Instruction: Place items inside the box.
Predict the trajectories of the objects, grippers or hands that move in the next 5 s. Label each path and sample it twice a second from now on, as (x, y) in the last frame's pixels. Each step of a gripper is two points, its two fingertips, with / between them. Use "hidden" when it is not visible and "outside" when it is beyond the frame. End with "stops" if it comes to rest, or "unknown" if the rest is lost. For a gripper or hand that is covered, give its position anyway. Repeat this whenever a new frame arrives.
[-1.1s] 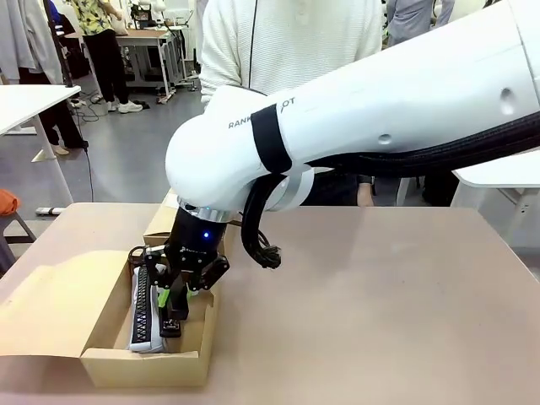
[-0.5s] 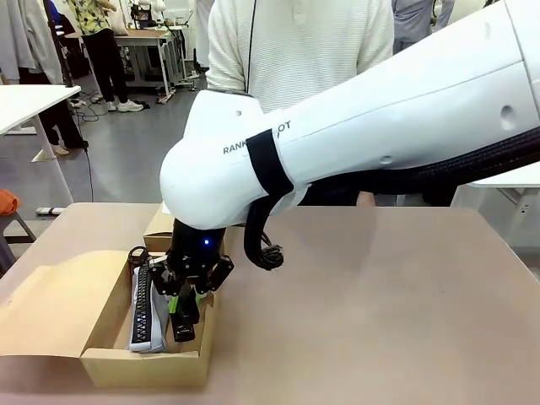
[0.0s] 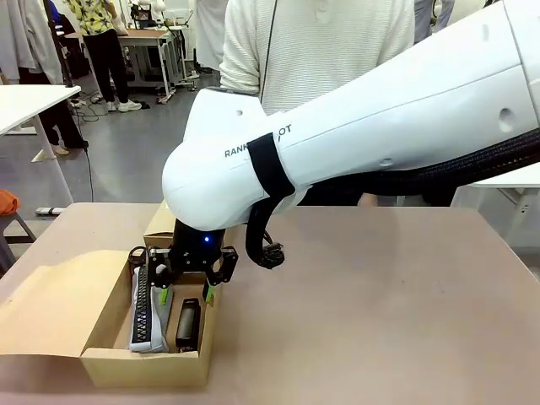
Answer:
robot's right gripper: (202, 299)/(164, 300) (222, 272)/(173, 270) (351, 245)/(312, 219) (479, 274)/(468, 225) (529, 290)/(532, 239) (517, 286)/(518, 236) stops

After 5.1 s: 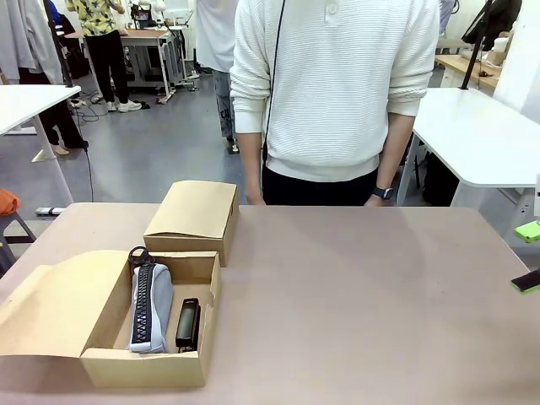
black stapler: (188, 325) (199, 325) (210, 326) stops
cardboard box with hinged lid: (116, 319) (123, 316) (129, 314) (130, 303) (136, 293) (160, 298) (181, 306) stops
grey pencil case with black zipper: (150, 305) (162, 305) (173, 305) stops
robot's left gripper: outside outside/(8, 285) (25, 304)/(36, 269) (28, 275)/(38, 238) (34, 239)/(45, 198) (117, 239)/(127, 201) (179, 289)/(193, 252) (178, 299)/(193, 263) (122, 244)/(134, 211) (92, 225)/(103, 198) (92, 225)/(103, 198)

